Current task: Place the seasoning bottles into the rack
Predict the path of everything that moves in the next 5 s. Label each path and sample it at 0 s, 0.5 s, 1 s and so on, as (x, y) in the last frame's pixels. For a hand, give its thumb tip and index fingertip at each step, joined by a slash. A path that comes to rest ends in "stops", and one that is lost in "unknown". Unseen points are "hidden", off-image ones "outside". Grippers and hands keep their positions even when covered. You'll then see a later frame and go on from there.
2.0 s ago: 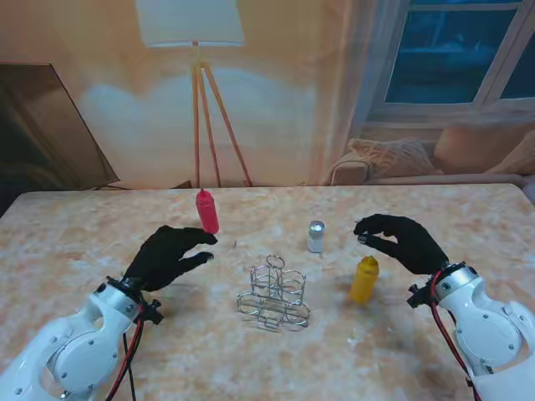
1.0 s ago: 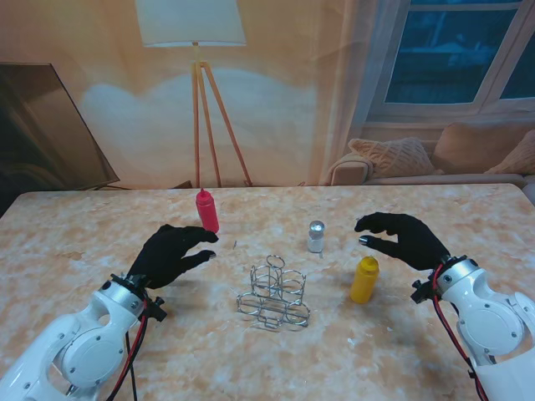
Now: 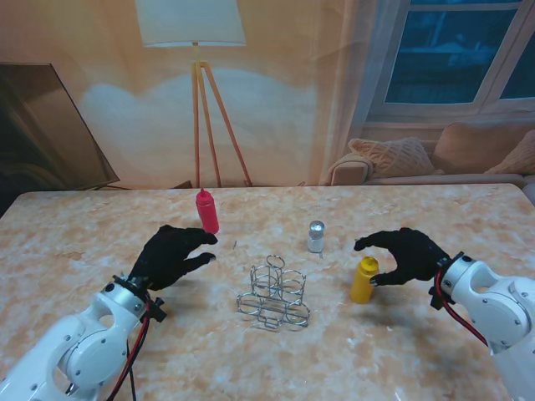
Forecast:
yellow squeeze bottle: (364, 280) (364, 280) (364, 279) (364, 276) (364, 274) (364, 270) (347, 251) (318, 238) (306, 243) (296, 248) (294, 254)
right robot hand: (371, 282)/(355, 247) (367, 285)/(352, 254) (364, 286)/(350, 259) (362, 285)/(350, 264) (360, 282)/(350, 265) (357, 278)/(349, 261) (341, 261)/(333, 244) (313, 248)/(304, 232) (302, 253)/(291, 238) (293, 258)/(280, 243) (293, 264)/(278, 250)

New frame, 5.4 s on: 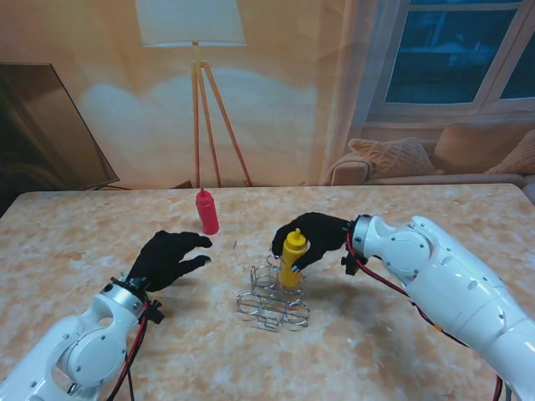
yellow squeeze bottle: (293, 259) (291, 262) (291, 263) (293, 265) (293, 268) (291, 275) stops
right robot hand: (293, 268)/(276, 255) (293, 272)/(274, 260) (292, 274)/(273, 262) (295, 277)/(274, 265) (295, 280)/(275, 267) (294, 284)/(272, 267) (297, 280)/(273, 260) (313, 259)/(293, 238) (318, 248)/(302, 227) (316, 244)/(301, 225) (318, 243)/(304, 227)

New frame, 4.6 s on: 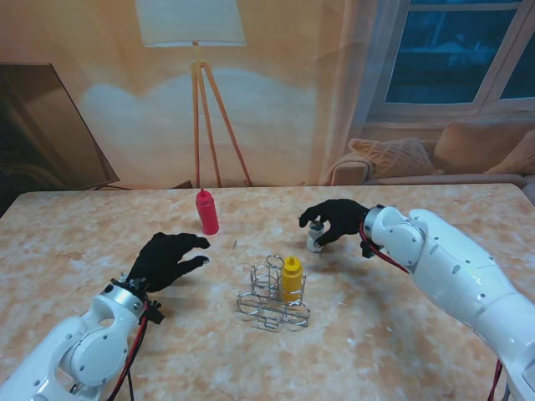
white shaker with silver cap: (315, 236) (315, 236) (315, 237) (314, 238) (316, 241) (324, 248) (325, 260) (325, 276) (318, 290) (304, 302) (304, 300)
right robot hand: (315, 244)/(301, 225) (318, 243)/(305, 227) (316, 241)/(304, 229) (313, 241)/(305, 232) (314, 242)/(307, 235) (321, 250)/(315, 243) (322, 264)/(315, 257) (322, 279)/(315, 271) (316, 295)/(309, 286) (301, 306)/(294, 296) (300, 304)/(294, 294)

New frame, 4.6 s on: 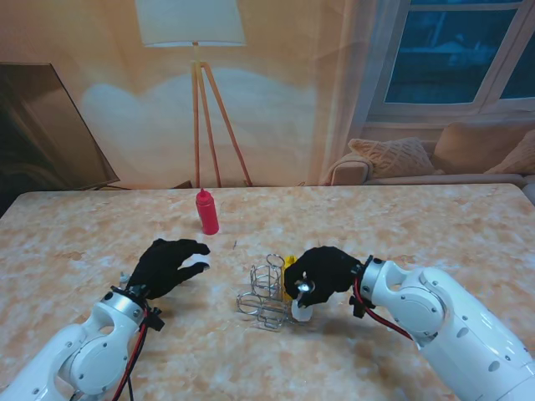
right robot hand: (299, 304)/(293, 295) (300, 303)/(294, 293) (301, 303)/(295, 291) (300, 303)/(295, 291) (299, 304)/(294, 292) (300, 303)/(296, 291) (299, 304)/(295, 292) (299, 305)/(294, 294) (299, 306)/(293, 294) (299, 304)/(294, 290) (309, 291)/(306, 276)

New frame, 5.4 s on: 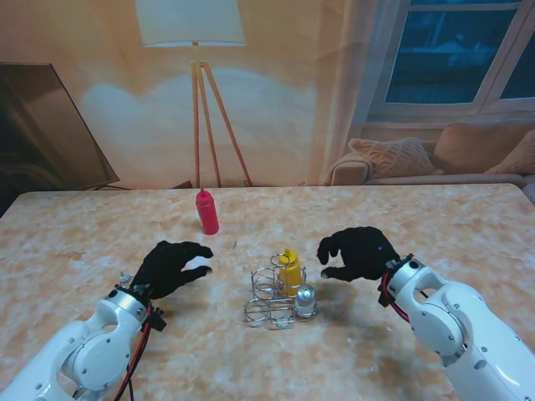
left robot hand: (211, 271)/(211, 255) (211, 271)/(211, 256) (198, 267)/(201, 249) (150, 267)/(156, 242) (135, 289)/(147, 255) (132, 300)/(145, 263) (134, 302)/(145, 268) (136, 302)/(144, 269) (137, 302)/(144, 272) (134, 299)/(145, 278) (135, 303)/(144, 281)
right robot hand: (323, 273)/(323, 261) (339, 256)/(343, 250) (339, 258)/(344, 251) stops

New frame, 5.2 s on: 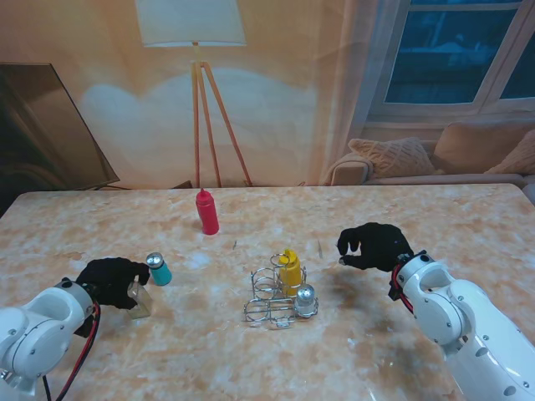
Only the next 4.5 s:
clear square glass bottle: (136, 298) (137, 300) (138, 302) (145, 303) (151, 303) (166, 301) (191, 297) (219, 298) (243, 303) (256, 308)
left robot hand: (135, 304)/(144, 282) (137, 306)/(145, 284) (137, 308)/(146, 286) (145, 308)/(155, 285) (151, 309)/(160, 285) (166, 308)/(175, 283) (194, 303)/(202, 279) (223, 305)/(230, 280) (247, 312)/(254, 286) (260, 317)/(267, 291)

